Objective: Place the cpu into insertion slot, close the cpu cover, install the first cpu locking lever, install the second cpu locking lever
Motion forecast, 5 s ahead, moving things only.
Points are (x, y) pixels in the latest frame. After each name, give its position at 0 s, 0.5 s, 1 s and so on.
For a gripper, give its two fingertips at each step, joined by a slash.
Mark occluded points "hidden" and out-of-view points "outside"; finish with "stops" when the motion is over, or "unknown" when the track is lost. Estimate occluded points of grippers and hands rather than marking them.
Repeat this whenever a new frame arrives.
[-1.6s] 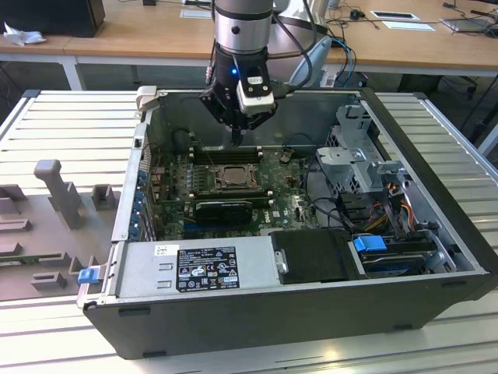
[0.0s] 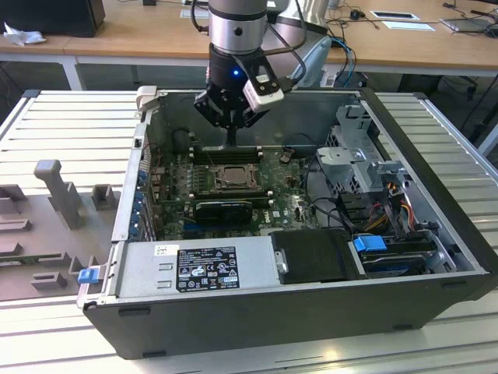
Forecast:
gripper: (233, 145)/(233, 145) (226, 146)/(226, 146) (220, 148)/(219, 148) (212, 148)/(212, 148) (209, 148)/(209, 148) (206, 148)/(205, 148) (203, 148)/(203, 148) (201, 148)/(201, 148) stops

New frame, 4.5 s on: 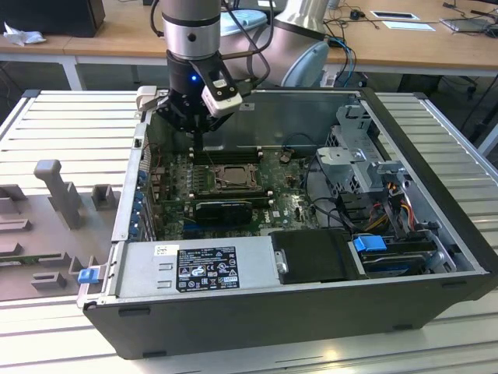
metal cpu locking lever: (208, 154) (208, 154) (208, 154) (208, 154) (208, 154) (208, 154) (208, 154) (209, 154) (211, 153) (214, 152) (221, 155)
gripper: (199, 148)/(198, 148) (198, 148)/(197, 148) (197, 148)/(196, 148) (196, 148)/(195, 148) (193, 149)/(193, 149) (193, 151)/(193, 151) (193, 149)/(193, 149) (196, 147)/(196, 147) (203, 147)/(203, 148) (207, 148)/(206, 148) (215, 147)/(214, 147)

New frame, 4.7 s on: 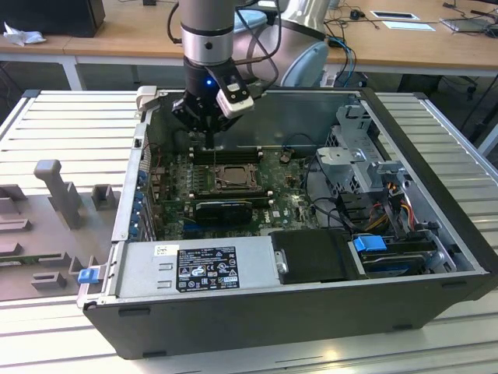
metal cpu locking lever: (215, 152) (226, 157) (230, 159) (230, 159) (230, 159) (231, 159) (231, 160) (232, 162) stops
gripper: (210, 148)/(210, 148) (218, 147)/(218, 147) (231, 148)/(230, 148) (232, 151)/(232, 151) (233, 153)/(232, 153) (235, 154)/(234, 154) (238, 155)/(238, 155) (239, 158)/(239, 158) (239, 159)/(239, 159) stops

